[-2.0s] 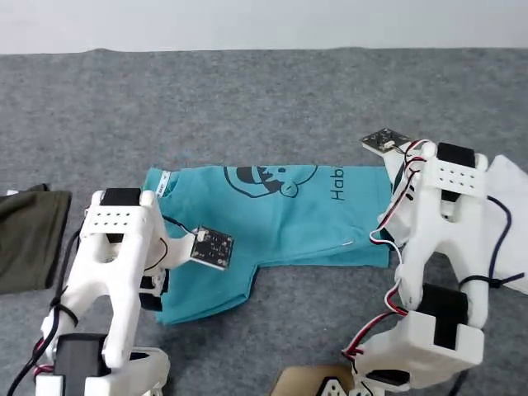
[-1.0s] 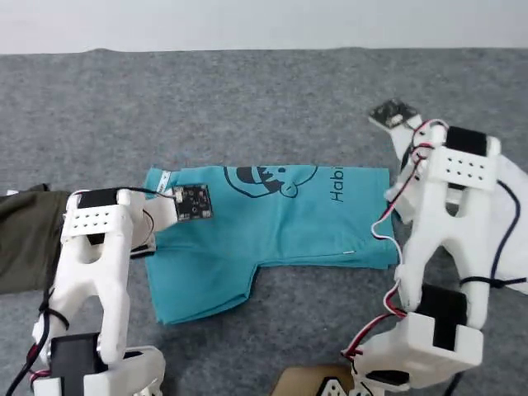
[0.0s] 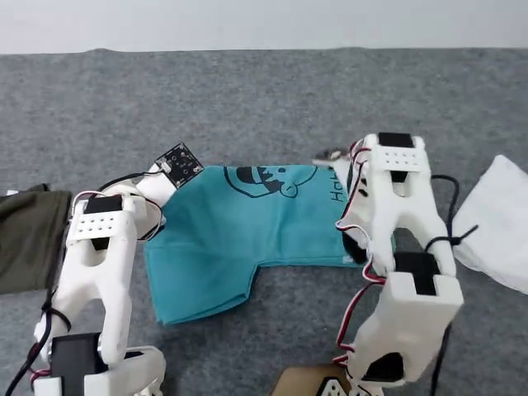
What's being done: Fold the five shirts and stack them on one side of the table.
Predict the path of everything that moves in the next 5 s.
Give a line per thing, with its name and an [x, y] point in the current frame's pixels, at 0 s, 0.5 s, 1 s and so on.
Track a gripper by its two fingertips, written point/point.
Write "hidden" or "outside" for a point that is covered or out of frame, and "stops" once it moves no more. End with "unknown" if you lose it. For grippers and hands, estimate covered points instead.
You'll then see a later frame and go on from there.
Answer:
left gripper: [153, 224]/[142, 233] [158, 224]/[146, 234] [162, 224]/[151, 234] [162, 225]/[151, 234] [162, 225]/[152, 235] [162, 225]/[151, 235] [165, 220]/[154, 230] [178, 239]/[167, 247] [186, 280]/[174, 286] [191, 307]/[179, 313] [197, 312]/[186, 319]
right gripper: [350, 248]/[361, 259] [352, 248]/[363, 259] [369, 243]/[381, 254] [364, 232]/[375, 242] [346, 226]/[358, 237] [332, 215]/[344, 226] [330, 176]/[341, 188] [372, 180]/[381, 194] [430, 232]/[433, 248] [447, 263]/[448, 281] [445, 271]/[446, 289]

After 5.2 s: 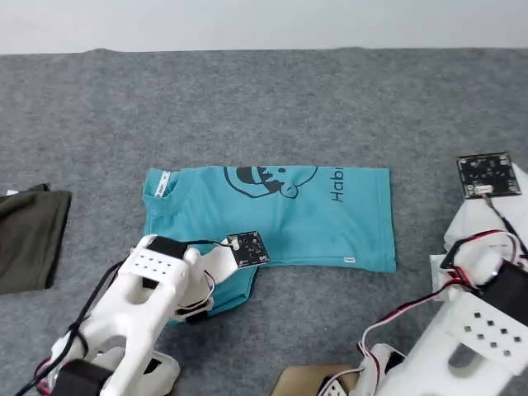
teal printed T-shirt: [256, 229] [256, 229] [257, 226] [264, 219] [265, 217] [267, 215] stops
left gripper: [199, 312]/[188, 318] [202, 308]/[196, 311] [205, 287]/[198, 290] [210, 250]/[203, 253] [211, 231]/[204, 234] [212, 211]/[206, 215] [214, 214]/[207, 217] [219, 257]/[212, 261] [205, 250]/[198, 254] [193, 232]/[186, 235] [181, 213]/[174, 216]

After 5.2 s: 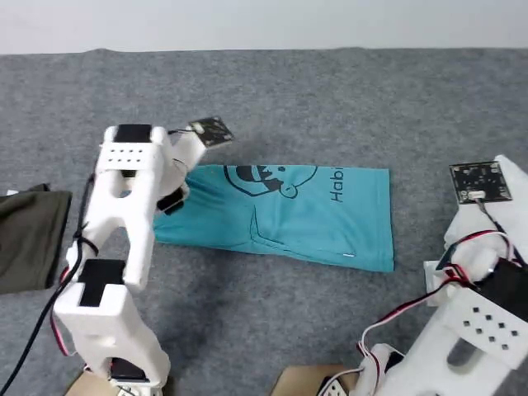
teal printed T-shirt: [267, 212] [267, 212] [267, 212] [267, 212] [266, 212] [265, 212] [259, 211] [245, 210] [231, 208] [218, 207] [206, 207]
left gripper: [176, 205]/[169, 209] [110, 200]/[103, 207] [64, 200]/[58, 210] [48, 208]/[43, 218] [54, 206]/[49, 216] [60, 203]/[54, 213] [64, 202]/[58, 212] outside outside outside outside
right gripper: [439, 277]/[440, 295] [416, 258]/[414, 278] [396, 232]/[392, 254] [380, 196]/[375, 221] [370, 204]/[366, 221] [360, 211]/[358, 221] [336, 211]/[336, 216] [290, 200]/[292, 205] [245, 188]/[248, 193] [209, 184]/[213, 189] [185, 190]/[190, 195]

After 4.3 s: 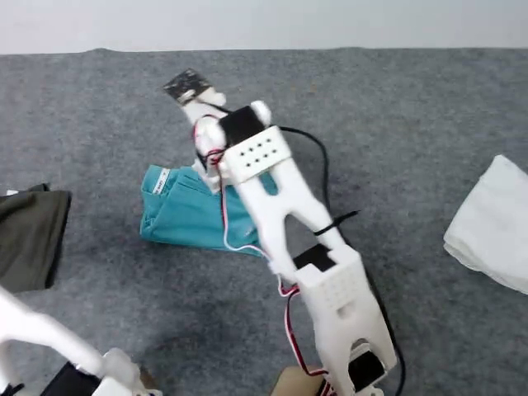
teal printed T-shirt: [223, 207] [211, 207] [203, 206] [204, 204] [205, 203] [206, 203] [204, 204] stops
right gripper: [218, 181]/[222, 186] [195, 188]/[199, 193] [177, 191]/[182, 196] [180, 186]/[185, 191] [203, 173]/[208, 178] [205, 173]/[211, 179] [193, 181]/[201, 188] [180, 188]/[190, 198] [153, 228]/[164, 237] [149, 220]/[160, 229] [163, 199]/[174, 208]

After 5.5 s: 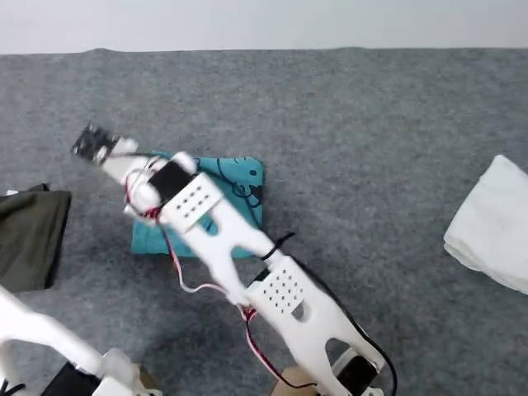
right gripper: [148, 210]/[160, 219] [189, 183]/[199, 195] [191, 190]/[199, 202] [194, 195]/[201, 208] [202, 199]/[209, 211] [176, 218]/[185, 228] [151, 232]/[162, 241] [147, 217]/[159, 226] [146, 230]/[157, 239] [163, 230]/[173, 240] [198, 201]/[205, 216]

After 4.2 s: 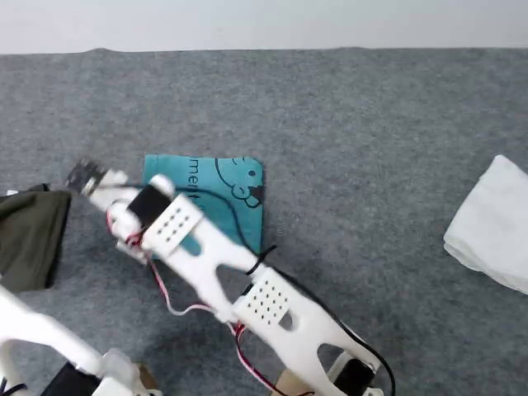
teal printed T-shirt: [200, 207] [200, 207] [200, 207] [200, 207] [200, 207] [200, 207] [200, 208] [200, 208] [235, 197] [245, 187] [246, 179]
left gripper: outside outside outside [30, 303]/[34, 315] [37, 312]/[41, 324] stops
right gripper: [142, 247]/[153, 255] [177, 218]/[186, 230] [212, 190]/[218, 206] [239, 167]/[244, 188] [235, 169]/[242, 197] [233, 162]/[240, 193] [233, 182]/[239, 203] [237, 197]/[240, 205] [271, 173]/[275, 178] [277, 156]/[284, 163] [274, 143]/[284, 153]

